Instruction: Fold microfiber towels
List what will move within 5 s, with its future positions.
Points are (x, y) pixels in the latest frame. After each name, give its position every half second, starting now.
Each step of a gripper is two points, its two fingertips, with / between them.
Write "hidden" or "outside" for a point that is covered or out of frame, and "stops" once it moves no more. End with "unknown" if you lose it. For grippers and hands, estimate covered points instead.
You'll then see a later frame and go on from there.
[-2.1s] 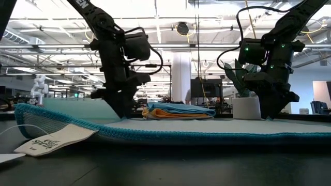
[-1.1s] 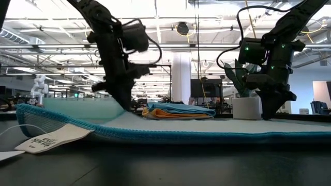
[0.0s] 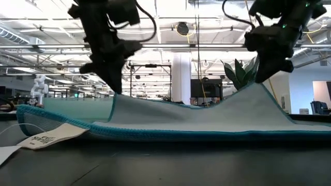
blue and white microfiber towel with tag: (191, 120) (188, 116) (187, 115) (185, 109) (179, 107) (172, 113) (167, 122) (165, 126) (167, 126) (170, 127) (177, 124)
robot's left gripper: (119, 94)/(119, 94) (104, 83)/(104, 83) (92, 76)/(92, 76) (85, 57)/(85, 57) (47, 80)/(47, 80) (30, 77)/(30, 76) (14, 79)/(18, 70) (91, 81)/(97, 73) (68, 127)/(69, 126) (76, 129)/(77, 129) (82, 127)/(82, 127)
robot's right gripper: (257, 83)/(257, 83) (275, 77)/(275, 77) (305, 75)/(305, 75) outside outside outside outside outside (298, 99)/(298, 99) (311, 137)/(311, 137) (272, 133)/(272, 133)

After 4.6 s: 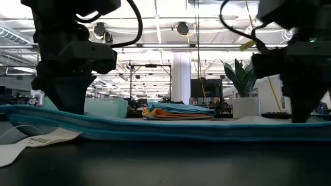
blue and white microfiber towel with tag: (171, 127) (179, 123) (183, 123) stops
robot's left gripper: (76, 129)/(76, 129) (85, 126)/(86, 126) (97, 100)/(100, 100) (109, 88)/(111, 87) (109, 89)/(111, 88) (101, 94)/(104, 93) (94, 110)/(104, 107) (101, 111)/(110, 106) (96, 118)/(106, 114) (100, 117)/(105, 115) (102, 116)/(102, 116)
robot's right gripper: (302, 137)/(302, 137) (273, 133)/(273, 133) (269, 105)/(269, 105) (274, 99)/(276, 101) (274, 111)/(278, 116) (270, 110)/(274, 115) (270, 110)/(274, 115) (269, 110)/(273, 115) (268, 109)/(272, 114) (269, 110)/(272, 114) (270, 111)/(270, 112)

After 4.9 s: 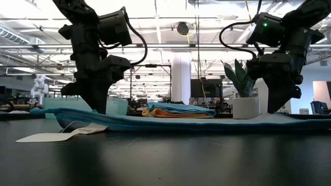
blue and white microfiber towel with tag: (182, 123) (183, 123) (184, 122) (185, 122) (185, 122) (188, 121) (187, 114) (185, 107) (157, 113) (140, 113) (127, 114)
robot's left gripper: (102, 116)/(103, 116) (104, 115)/(105, 115) (104, 115)/(105, 115) (105, 115)/(105, 115) (105, 115)/(106, 115) (106, 115)/(106, 115) (107, 115)/(109, 114) (117, 103)/(120, 101) (97, 71)/(100, 69) (87, 64)/(89, 61) (89, 82)/(91, 80)
robot's right gripper: (270, 112)/(271, 112) (270, 111)/(270, 111) (262, 105)/(262, 105) (263, 105)/(263, 105) (263, 105)/(263, 105) (258, 101)/(258, 101) (239, 81)/(239, 81) (202, 77)/(202, 77) (166, 73)/(166, 73) (129, 73)/(129, 73) (135, 79)/(135, 79)

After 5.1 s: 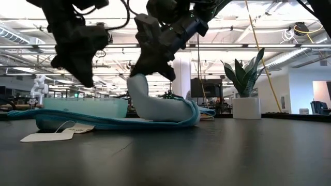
blue and white microfiber towel with tag: (127, 114) (123, 112) (120, 108) (116, 117) (115, 119) (133, 120) (169, 119) (177, 119) stops
robot's left gripper: (90, 87)/(92, 86) (73, 94)/(75, 94) (67, 88)/(69, 87) (70, 88)/(72, 87) (75, 97)/(76, 97) (60, 132)/(60, 132) (153, 98)/(155, 94) (126, 109)/(129, 107) (135, 107)/(138, 105) stops
robot's right gripper: (133, 77)/(133, 77) (118, 74)/(118, 74) (106, 60)/(106, 60) (106, 60)/(110, 68) (142, 41)/(145, 52) outside/(158, 4) (198, 26)/(198, 33) (200, 69)/(200, 74) (191, 80)/(192, 86) (187, 103)/(188, 107) (183, 107)/(185, 112)

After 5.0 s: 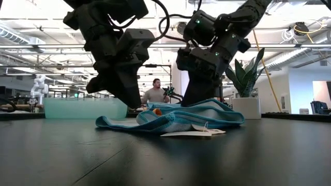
blue and white microfiber towel with tag: (177, 119) (177, 119) (185, 107) (194, 104) (197, 105) (199, 105) (197, 117) stops
robot's left gripper: (135, 107)/(138, 105) (135, 107)/(138, 105) (136, 107)/(139, 105) (135, 107)/(138, 105) (144, 100)/(147, 97) (137, 99)/(140, 95) (136, 102)/(139, 98) (141, 103)/(144, 101) stops
robot's right gripper: (184, 106)/(186, 110) (186, 111)/(186, 112) (190, 72)/(190, 72) (235, 81)/(235, 81) (212, 45)/(212, 47) (223, 56)/(223, 57) (229, 55)/(229, 56) (236, 75)/(235, 76) (249, 96)/(244, 99) (242, 115)/(234, 117) (232, 103)/(224, 106)

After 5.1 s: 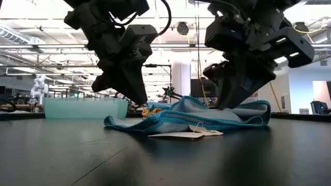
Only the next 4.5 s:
blue and white microfiber towel with tag: (197, 118) (197, 118) (197, 118) (197, 118) (197, 118) (197, 118) (203, 116) (216, 113) (225, 112) (228, 114)
robot's left gripper: (142, 103)/(145, 101) (142, 103)/(145, 101) (142, 103)/(145, 101) (142, 103)/(145, 101) (142, 103)/(145, 101) (142, 103)/(145, 101) (142, 104)/(145, 101) (142, 104)/(145, 101) (157, 107)/(160, 104) (153, 127)/(157, 125)
robot's right gripper: (229, 107)/(221, 108) (227, 120)/(219, 120) (226, 113)/(220, 114) (234, 102)/(225, 104) (232, 114)/(224, 115) (222, 119)/(217, 119) (223, 95)/(223, 95) (253, 80)/(253, 80) (243, 76)/(243, 76) (269, 81)/(269, 81)

